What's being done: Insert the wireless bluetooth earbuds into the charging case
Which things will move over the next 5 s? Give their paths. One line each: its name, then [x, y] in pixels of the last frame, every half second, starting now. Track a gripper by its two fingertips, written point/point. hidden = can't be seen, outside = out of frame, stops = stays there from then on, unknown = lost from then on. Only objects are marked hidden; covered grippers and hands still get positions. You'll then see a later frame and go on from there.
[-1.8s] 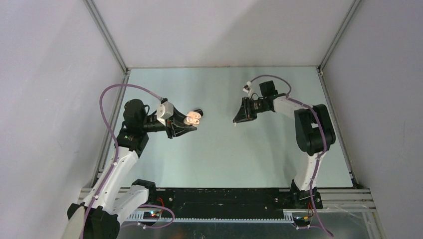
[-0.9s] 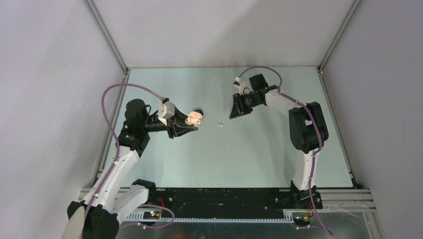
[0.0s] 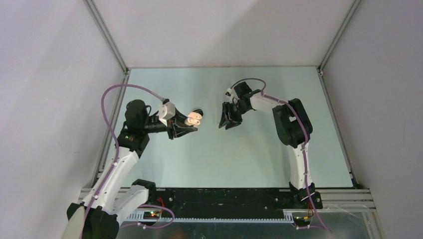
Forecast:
robot's right gripper: [220, 127]/[226, 128] [218, 127]/[224, 129] [220, 122]/[225, 125] [218, 125]/[223, 127] [218, 124]/[222, 127] [217, 118]/[222, 121] [221, 120]/[226, 122] [216, 127]/[220, 130] [217, 124]/[221, 127] [216, 118]/[220, 120] [218, 116]/[223, 117]

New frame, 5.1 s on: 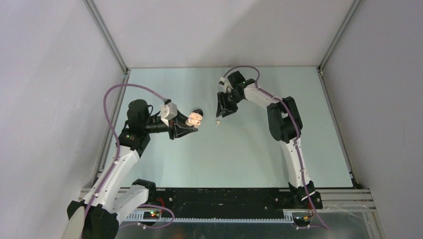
pale pink charging case: [194, 119] [194, 119] [194, 119] [194, 119] [194, 119] [194, 119] [195, 119] [203, 113] [213, 106] stops
small pale earbud: [217, 123] [217, 123] [217, 123] [217, 123] [217, 123] [217, 123] [220, 122] [230, 101] [236, 87] hidden hidden
robot's left gripper: [197, 124]/[198, 129] [197, 124]/[198, 129] [198, 124]/[198, 129] [198, 124]/[198, 129] [198, 124]/[198, 129] [198, 125]/[198, 129] [198, 124]/[198, 129] [205, 122]/[205, 126] [217, 112]/[217, 116] [220, 110]/[220, 113] [221, 111]/[221, 115]
robot's right gripper: [217, 117]/[222, 117] [217, 122]/[221, 121] [216, 121]/[220, 120] [216, 121]/[220, 120] [215, 122]/[218, 121] [216, 122]/[218, 121] [219, 121]/[221, 120] [235, 85]/[237, 84] [237, 84]/[239, 81] [228, 96]/[230, 94] [224, 99]/[226, 97]

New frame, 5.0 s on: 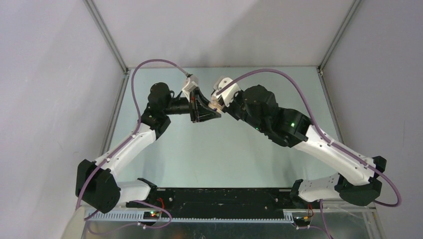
pale pink charging case: [215, 105] [212, 105] [210, 106] [208, 109] [208, 111] [209, 112] stops
robot's left gripper: [221, 111]/[221, 115] [221, 110]/[222, 114] [221, 111]/[221, 115] [220, 113]/[220, 116] [219, 115]/[219, 119] [218, 117]/[219, 121] stops
robot's right gripper: [224, 99]/[226, 97] [222, 100]/[224, 98] [221, 101]/[223, 98] [220, 103]/[221, 101] [219, 106]/[220, 104] [219, 108]/[220, 105] [221, 107]/[222, 105] [220, 107]/[222, 105] stops

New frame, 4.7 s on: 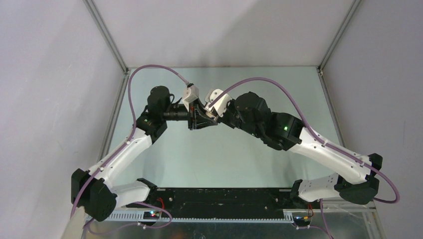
robot's left gripper: [218, 119]/[218, 123] [218, 118]/[218, 122] [217, 117]/[218, 120] [218, 115]/[218, 119] [217, 112]/[218, 116] [217, 110]/[218, 114] [217, 111]/[218, 114] [217, 111]/[218, 115] [217, 112]/[218, 115] stops
robot's right gripper: [218, 110]/[219, 107] [218, 109]/[220, 106] [218, 109]/[219, 107] [219, 107]/[221, 104] [220, 106]/[222, 103] [220, 104]/[222, 101] [220, 100]/[222, 97] [217, 102]/[219, 100] [214, 106]/[219, 99] [217, 105]/[224, 95] [224, 99]/[232, 90]

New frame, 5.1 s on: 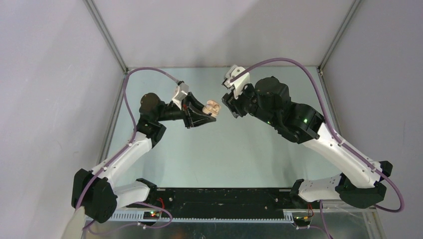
pale pink charging case: [211, 109] [211, 111] [211, 114] [210, 115] [210, 117] [210, 119] [211, 121] [213, 125] [215, 126] [218, 119] [229, 110]
small pale earbud: [213, 112] [213, 115] [213, 117] [212, 119] [211, 120] [211, 122] hidden hidden hidden hidden hidden
robot's left gripper: [216, 114]/[216, 118] [216, 117]/[215, 122] [215, 119]/[214, 124] [215, 121]/[214, 126] [215, 123]/[214, 127] [215, 125]/[214, 129] [216, 126]/[214, 131] [218, 130]/[216, 134] [219, 131]/[218, 135] [220, 126]/[219, 130] [230, 115]/[230, 118]
robot's right gripper: [223, 100]/[231, 91] [220, 108]/[227, 97] [222, 114]/[228, 101] [219, 114]/[226, 102] [218, 114]/[225, 102] [216, 116]/[222, 104] [218, 114]/[224, 101] [227, 106]/[234, 95] [218, 121]/[223, 110] [225, 114]/[236, 96] [273, 100]/[294, 90]

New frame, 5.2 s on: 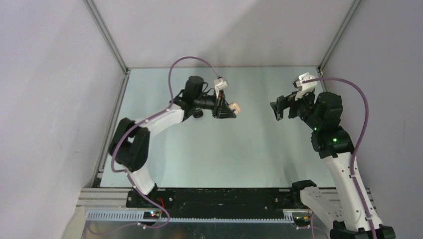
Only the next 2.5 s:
pale pink charging case: [234, 108] [250, 110] [253, 110] [255, 109] stops
robot's left gripper: [236, 114]/[237, 116] [249, 116]/[251, 117] [252, 116]/[255, 117] [254, 115]/[257, 116] [253, 115]/[262, 115] [235, 118]/[247, 120]

